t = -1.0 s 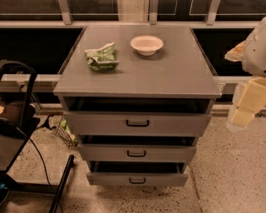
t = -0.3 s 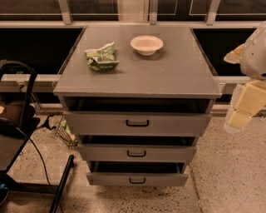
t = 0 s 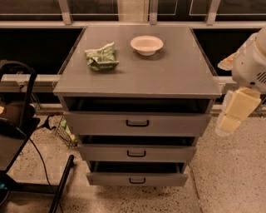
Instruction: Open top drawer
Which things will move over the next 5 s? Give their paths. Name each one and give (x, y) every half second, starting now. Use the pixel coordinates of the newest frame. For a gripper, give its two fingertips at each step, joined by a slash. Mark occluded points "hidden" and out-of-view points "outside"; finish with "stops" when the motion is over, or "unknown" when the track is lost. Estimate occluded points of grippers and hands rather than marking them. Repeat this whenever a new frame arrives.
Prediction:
robot gripper with yellow fingers: (219, 66)/(222, 133) (205, 80)/(205, 141) (189, 99)/(187, 152) (188, 102)/(186, 154) (185, 109)/(184, 159) (182, 113)/(182, 161) (180, 111)/(179, 157) (181, 109)/(179, 154) (181, 106)/(179, 150) (178, 105)/(177, 147) (174, 105)/(174, 146)

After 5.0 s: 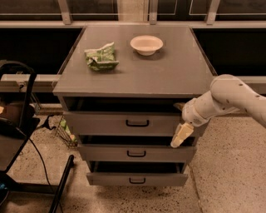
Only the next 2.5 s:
grey drawer with black handle: (138, 118) (138, 119) (138, 120) (138, 122) (138, 125) (138, 127)
robot gripper with yellow fingers: (174, 105)/(174, 146) (171, 106)/(172, 147) (172, 111)/(174, 150) (177, 116)/(179, 155) (180, 121)/(184, 159) (183, 125)/(187, 162)

